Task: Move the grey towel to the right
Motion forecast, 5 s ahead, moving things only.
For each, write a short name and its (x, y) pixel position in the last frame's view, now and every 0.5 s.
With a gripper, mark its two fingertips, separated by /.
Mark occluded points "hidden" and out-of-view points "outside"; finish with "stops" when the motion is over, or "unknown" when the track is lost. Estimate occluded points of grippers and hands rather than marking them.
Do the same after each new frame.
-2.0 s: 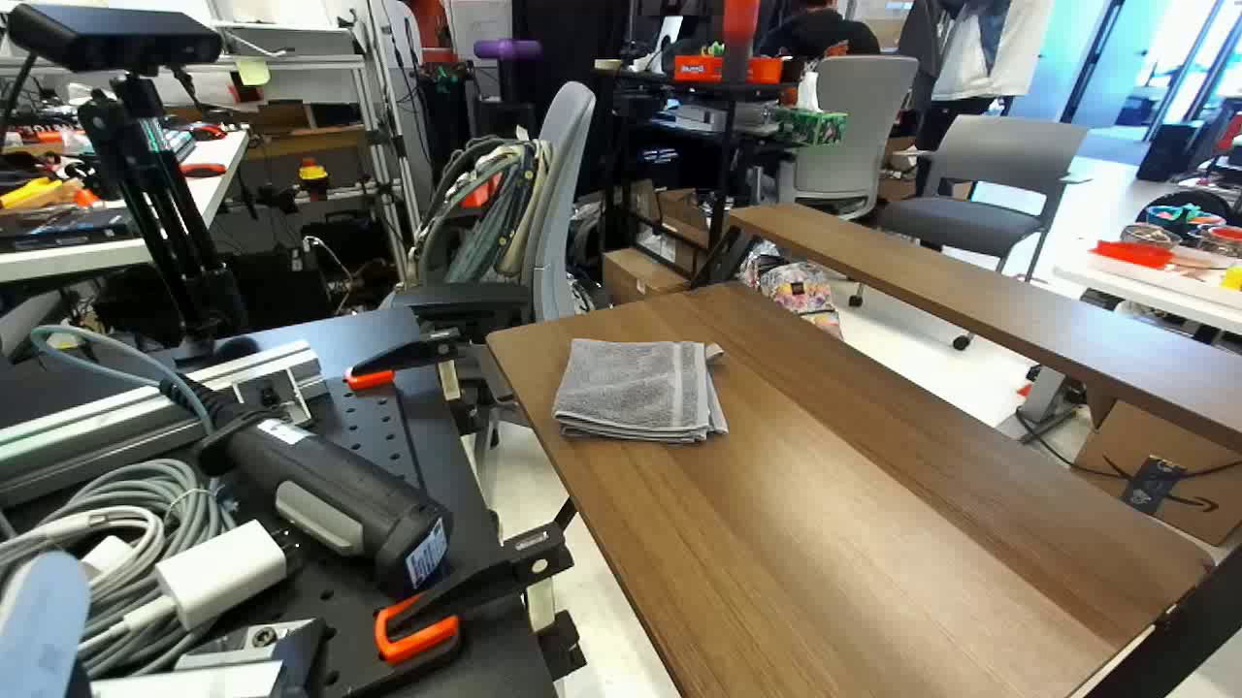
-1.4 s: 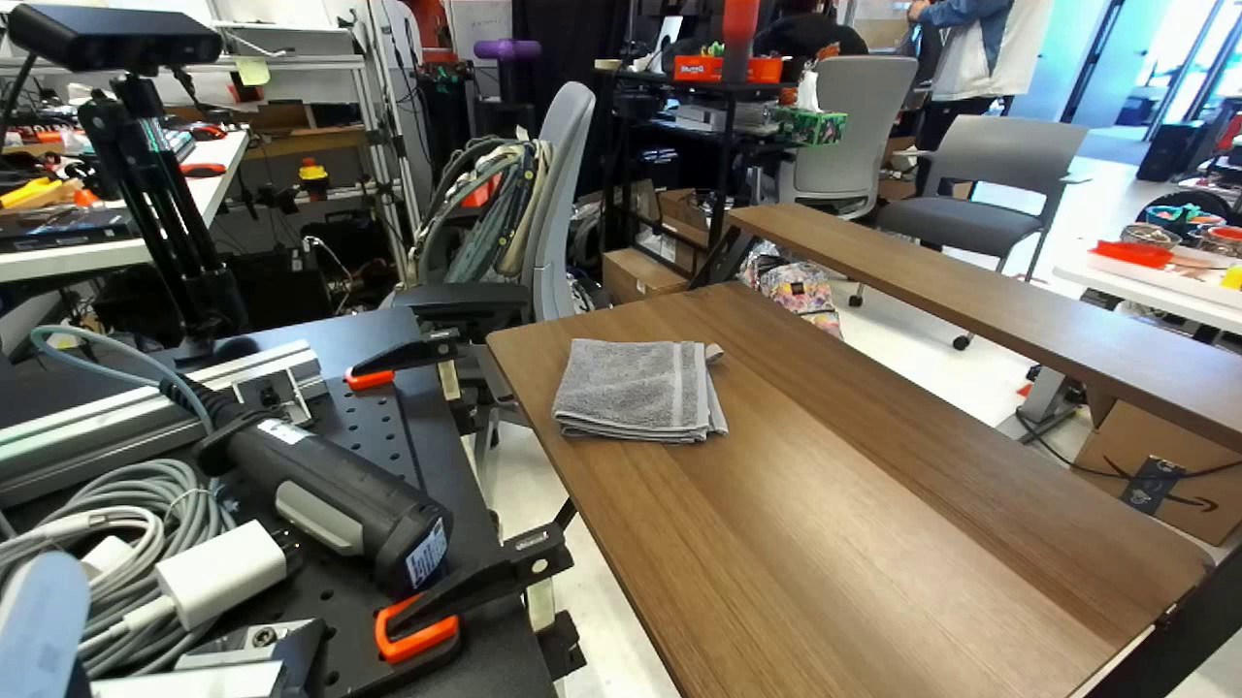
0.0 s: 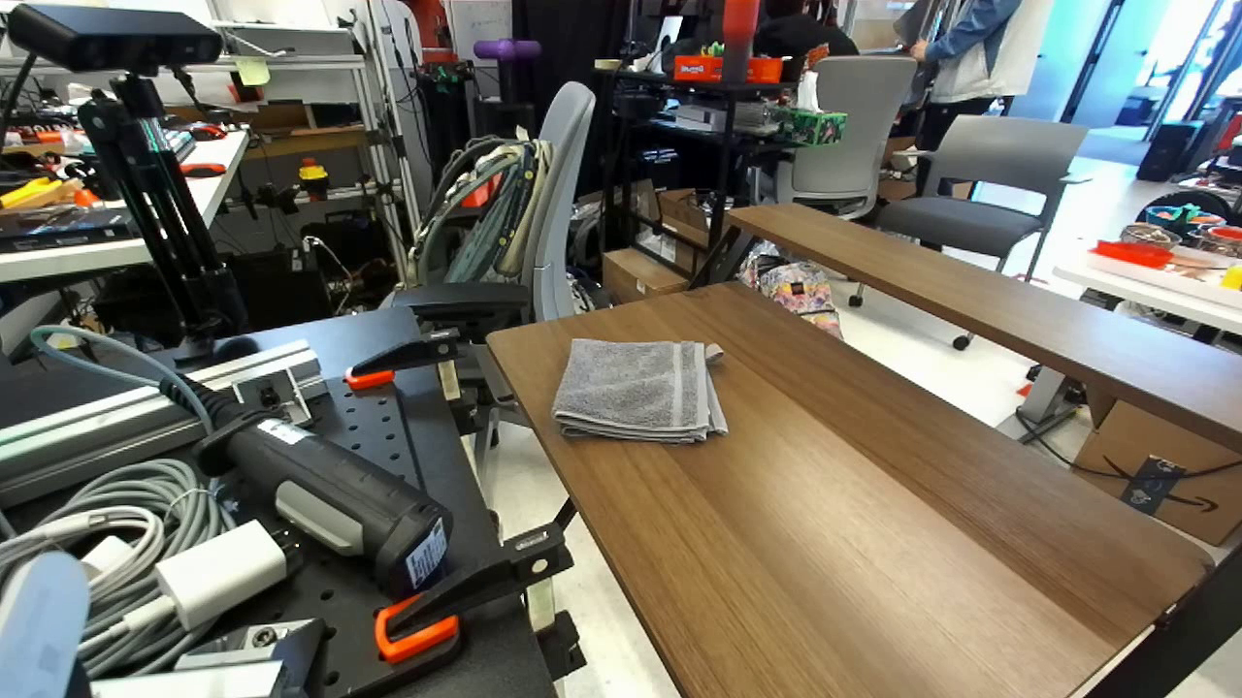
gripper: outside outside outside outside (533, 88)/(540, 92) (579, 230)/(582, 212) (585, 233)/(587, 215) (577, 254)/(581, 235) (565, 302)/(568, 278) (592, 336)/(591, 308) (607, 358)/(603, 328)

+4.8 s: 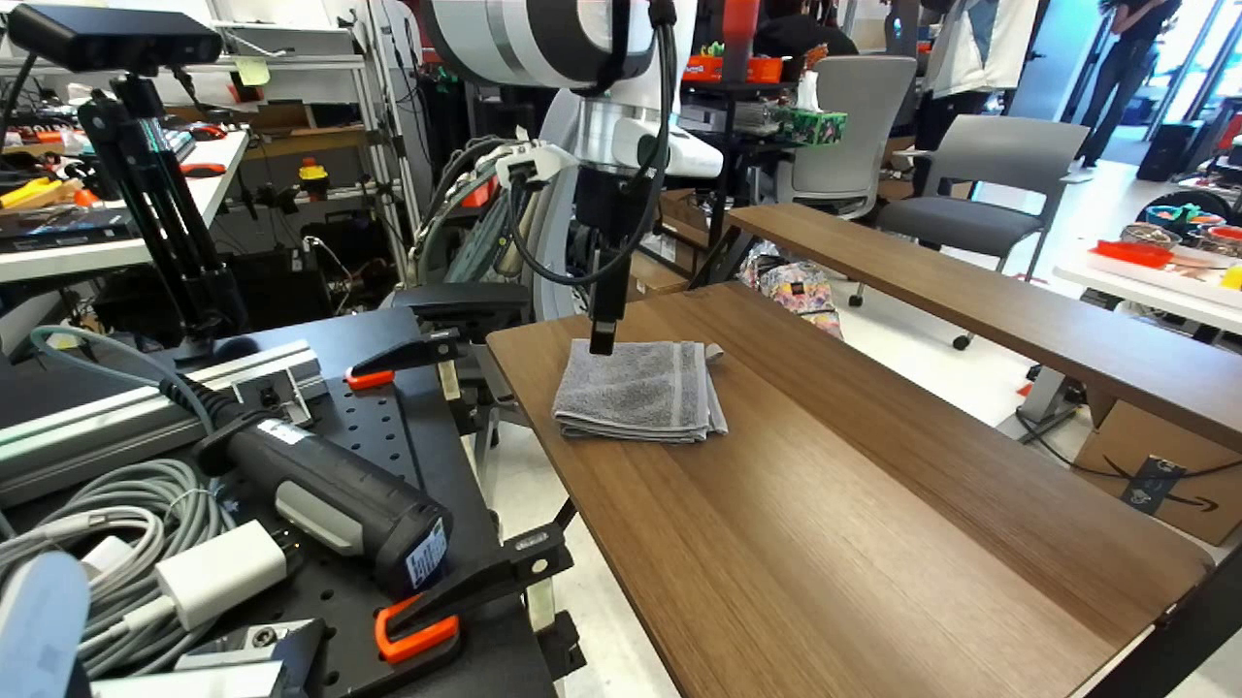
grey folded towel: (639, 390) (639, 390) (639, 390) (639, 390) (639, 390) (640, 390) (655, 397) (671, 405) (695, 416) (766, 454) (816, 478)
gripper: (602, 350)/(600, 320) (623, 368)/(618, 335) (645, 392)/(638, 355) (667, 393)/(665, 354) (690, 398)/(688, 356) (667, 402)/(665, 361) (649, 395)/(645, 356) (672, 415)/(665, 377) (705, 428)/(696, 390) (772, 469)/(767, 425) (842, 502)/(843, 451)

